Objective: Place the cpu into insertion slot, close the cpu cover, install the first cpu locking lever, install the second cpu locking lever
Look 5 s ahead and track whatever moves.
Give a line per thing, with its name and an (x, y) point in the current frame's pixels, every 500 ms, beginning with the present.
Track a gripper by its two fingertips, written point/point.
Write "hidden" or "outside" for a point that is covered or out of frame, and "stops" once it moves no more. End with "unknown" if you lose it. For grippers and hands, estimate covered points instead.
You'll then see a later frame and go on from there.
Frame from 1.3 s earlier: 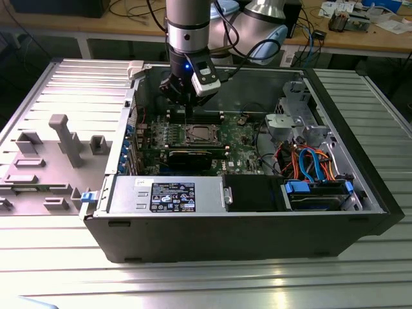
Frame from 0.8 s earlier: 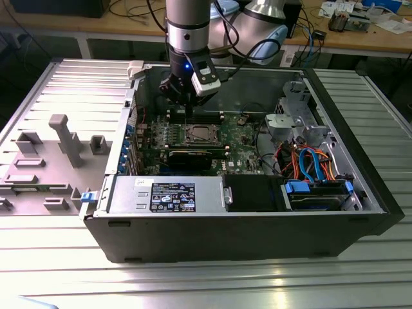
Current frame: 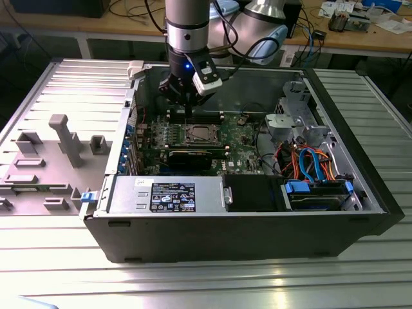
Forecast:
gripper: (189, 116)/(189, 116) (183, 116)/(183, 116) (181, 116)/(180, 116) (181, 114)/(180, 114) stops

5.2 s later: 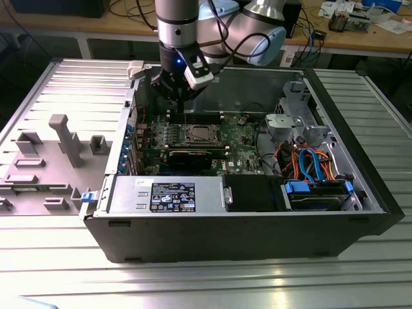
metal CPU locking lever: (185, 117) (185, 117) (185, 117) (185, 117) (185, 117) (185, 117) (187, 117) (189, 117) (194, 118) (198, 118) (198, 118)
gripper: (181, 112)/(181, 112) (181, 111)/(181, 111) (184, 110)/(184, 110) (184, 110)/(184, 110) (182, 111)/(182, 111) (180, 110)/(180, 110) (183, 109)/(183, 109) (187, 109)/(187, 109) (190, 109)/(189, 109) stops

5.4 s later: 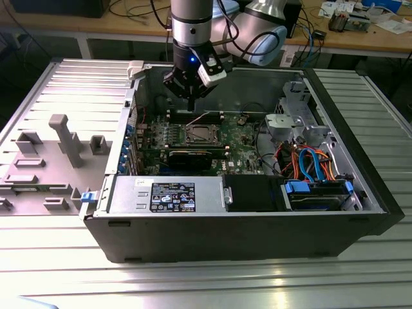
gripper: (191, 109)/(191, 109) (192, 109)/(191, 109) (194, 111)/(193, 111) (194, 113)/(194, 113) (195, 115)/(195, 115) (195, 115)/(195, 115) (198, 115)/(198, 115) (200, 115)/(199, 115) (202, 115)/(202, 115) (204, 116)/(204, 116) (205, 117)/(205, 117)

